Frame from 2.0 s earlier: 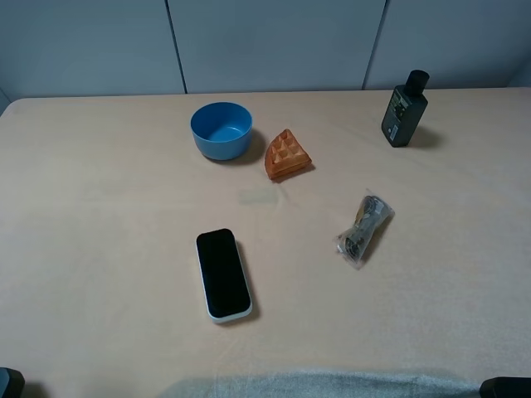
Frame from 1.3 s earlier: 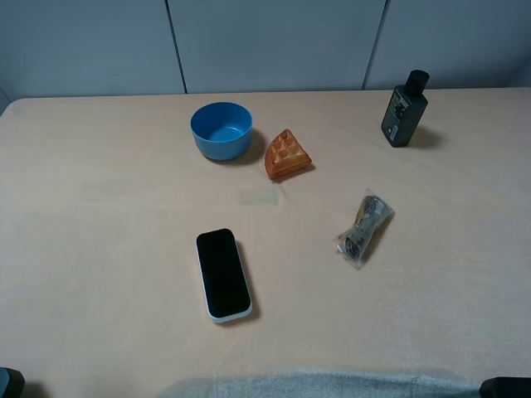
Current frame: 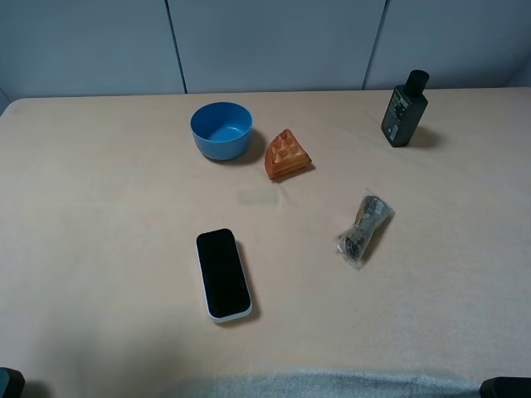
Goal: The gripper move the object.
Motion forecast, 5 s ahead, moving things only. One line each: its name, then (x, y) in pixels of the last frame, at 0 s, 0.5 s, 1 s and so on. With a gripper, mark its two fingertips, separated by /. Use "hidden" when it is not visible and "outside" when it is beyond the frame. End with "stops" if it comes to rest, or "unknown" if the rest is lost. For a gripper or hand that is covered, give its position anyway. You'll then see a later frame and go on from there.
black robot gripper: outside outside (0, 156)/(71, 165) (51, 172)/(137, 183) (118, 191)/(198, 201) (154, 214)/(232, 218) (179, 242)/(254, 238) (197, 270)/(269, 259) (186, 292)/(261, 277) (181, 296)/(253, 280) (187, 298)/(254, 283)

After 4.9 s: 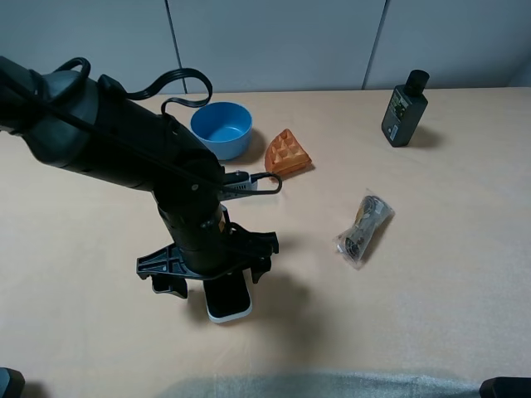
black and white rectangular eraser: (224, 275) (224, 275) (222, 275) (221, 275) (218, 254) (223, 211) (249, 169) (271, 138) (314, 127) (346, 147) (378, 168)
black robot gripper: (186, 298)/(255, 284) (194, 298)/(250, 283) (201, 296)/(246, 284) (199, 296)/(244, 284) (195, 277)/(243, 265) (198, 233)/(250, 226) (222, 191)/(277, 187) (242, 156)/(299, 158) (284, 143)/(339, 150) (316, 158)/(370, 169) (347, 174)/(401, 188)

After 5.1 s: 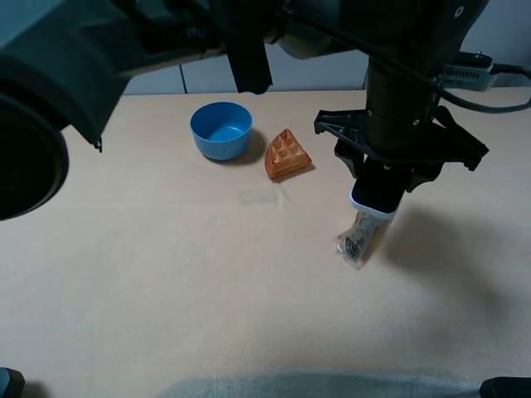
black and white rectangular eraser: (386, 172) (409, 200) (423, 219) (421, 224) (417, 228) (418, 228) (418, 233) stops
black robot gripper: (355, 177)/(408, 192) (380, 202)/(431, 218) (396, 220)/(445, 236) (395, 225)/(442, 240) (392, 228)/(437, 244) (393, 228)/(439, 244) (388, 223)/(447, 245) (390, 221)/(452, 243) (392, 203)/(456, 232) (379, 162)/(447, 204) (397, 114)/(480, 154)

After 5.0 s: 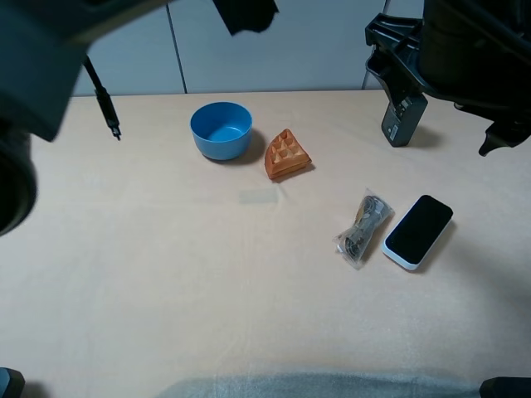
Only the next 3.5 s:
black robot gripper: (397, 114)/(480, 154) (315, 66)/(405, 129) (170, 80)/(287, 128) (17, 148)/(170, 151) outside outside outside outside

